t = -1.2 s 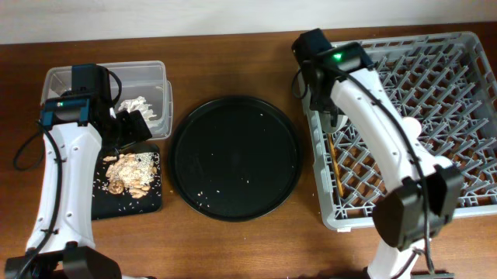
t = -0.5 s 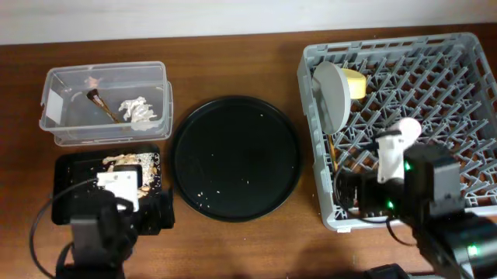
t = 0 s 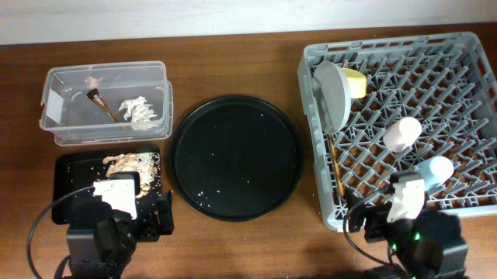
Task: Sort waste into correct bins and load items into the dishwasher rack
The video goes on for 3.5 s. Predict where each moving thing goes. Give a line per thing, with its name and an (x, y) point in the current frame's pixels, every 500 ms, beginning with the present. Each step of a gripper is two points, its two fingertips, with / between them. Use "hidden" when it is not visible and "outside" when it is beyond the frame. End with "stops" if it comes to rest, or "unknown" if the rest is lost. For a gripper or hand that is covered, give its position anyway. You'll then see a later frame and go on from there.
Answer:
robot's left gripper: (125, 195)/(170, 193) (126, 196)/(170, 194) (126, 196)/(170, 194) (136, 177)/(178, 181) stops
robot's right gripper: (347, 193)/(390, 186) (340, 174)/(379, 169) stops

